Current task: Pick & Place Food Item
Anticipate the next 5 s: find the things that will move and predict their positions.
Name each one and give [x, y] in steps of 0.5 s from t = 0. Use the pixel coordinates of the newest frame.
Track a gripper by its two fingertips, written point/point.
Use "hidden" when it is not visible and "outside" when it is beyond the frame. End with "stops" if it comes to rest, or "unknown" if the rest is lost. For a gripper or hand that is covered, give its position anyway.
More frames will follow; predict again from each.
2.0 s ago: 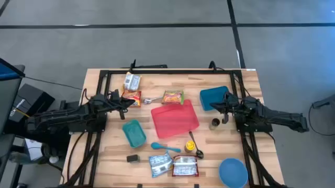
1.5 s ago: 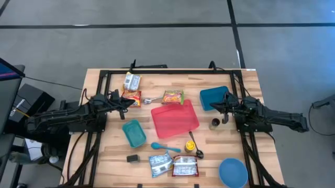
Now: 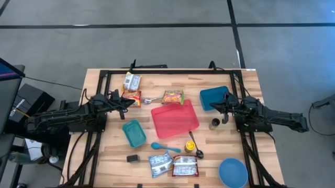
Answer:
robot's left gripper: [135, 101]/[135, 101] [135, 101]/[135, 101] [135, 101]/[135, 101] [135, 101]/[135, 101] [135, 101]/[135, 101] [135, 101]/[135, 101] [135, 101]/[135, 102] [134, 96]/[134, 97] [124, 88]/[124, 89] stops
robot's right gripper: [209, 104]/[209, 104] [209, 104]/[209, 104] [209, 104]/[209, 104] [209, 104]/[209, 104] [209, 104]/[209, 104] [209, 104]/[209, 104] [209, 104]/[209, 104] [213, 99]/[213, 99] [219, 96]/[219, 96] [218, 93]/[218, 93] [211, 96]/[211, 96]

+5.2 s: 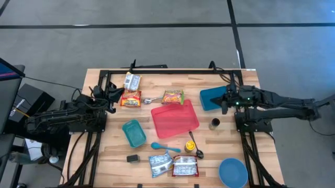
robot's right gripper: [210, 101]/[210, 101] [210, 114]/[210, 114] [219, 125]/[219, 125] [224, 127]/[224, 127] [219, 124]/[219, 124] [215, 121]/[219, 119] [212, 123]/[219, 119] [212, 123]/[219, 120] [212, 125]/[219, 121] [209, 125]/[216, 121] [209, 125]/[215, 121]

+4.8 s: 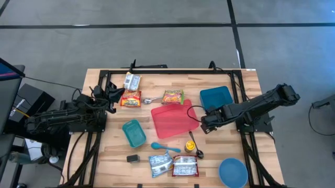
spice jar with black lid: hidden hidden hidden hidden hidden hidden hidden [213, 86] [215, 89] [216, 92] [219, 95]
robot's right gripper: [209, 125]/[215, 122] [209, 125]/[215, 122] [209, 125]/[215, 122] [209, 125]/[215, 121] [207, 119]/[212, 114] [206, 105]/[212, 101] [210, 92]/[216, 88] [213, 85]/[219, 83] [208, 89]/[214, 87] [214, 91]/[220, 88] [217, 94]/[222, 92]

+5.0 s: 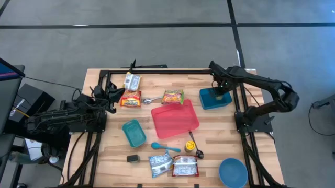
robot's right gripper: [217, 94]/[222, 92] [220, 90]/[226, 88] [219, 90]/[225, 88] [219, 91]/[224, 90] [219, 92]/[226, 89] [219, 91]/[226, 89] [219, 91]/[226, 89] [219, 92]/[225, 90] [218, 92]/[226, 89] [217, 89]/[225, 86] [214, 83]/[222, 80]

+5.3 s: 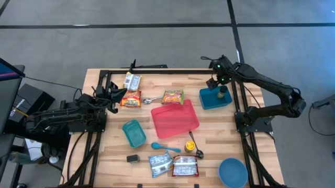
robot's right gripper: [209, 83]/[217, 79] [200, 92]/[206, 86] [193, 109]/[198, 102] [187, 123]/[188, 112] [184, 120]/[186, 109] [182, 121]/[183, 109] [185, 133]/[185, 121] [181, 142]/[182, 132] [179, 142]/[182, 131] [183, 141]/[187, 131] [185, 146]/[189, 136]

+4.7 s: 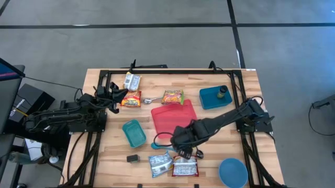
robot's right gripper: [185, 146]/[189, 136] [186, 147]/[191, 137] [187, 146]/[192, 136] [187, 148]/[191, 139] [187, 149]/[191, 139] stops

